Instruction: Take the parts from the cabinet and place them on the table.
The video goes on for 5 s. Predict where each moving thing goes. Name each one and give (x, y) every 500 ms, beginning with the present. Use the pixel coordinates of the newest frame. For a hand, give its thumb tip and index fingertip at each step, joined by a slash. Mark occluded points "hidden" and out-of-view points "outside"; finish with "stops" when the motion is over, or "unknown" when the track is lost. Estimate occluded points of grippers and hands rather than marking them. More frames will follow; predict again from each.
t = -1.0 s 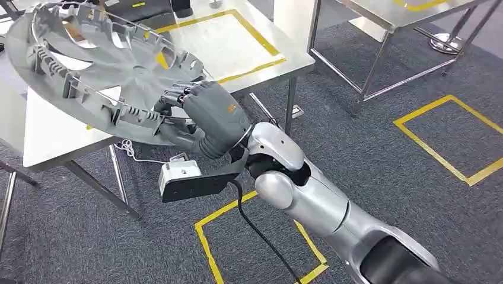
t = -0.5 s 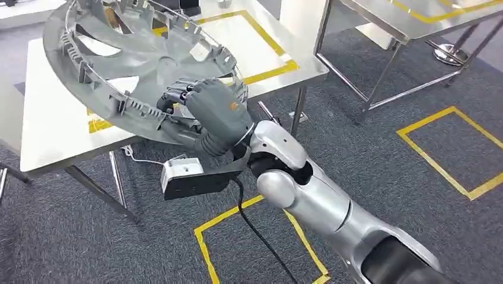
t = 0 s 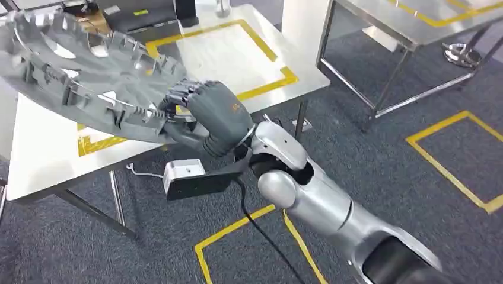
gray plastic wheel cover: (102, 77) (167, 67) (116, 75) (168, 84) (213, 124) (213, 125) (208, 122) (209, 114) (202, 101) (209, 87) (210, 76)
right robot hand: (166, 126)/(163, 107) (166, 127)/(163, 109) (165, 122)/(163, 104) (190, 106)/(190, 91) (217, 82)/(220, 67) (222, 26)/(234, 3) outside outside (305, 3)/(336, 0) (299, 13)/(328, 7) (294, 64)/(309, 45)

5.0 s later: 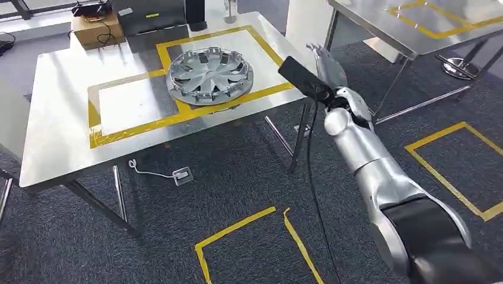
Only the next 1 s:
gray plastic wheel cover: (210, 76) (219, 69) (213, 62)

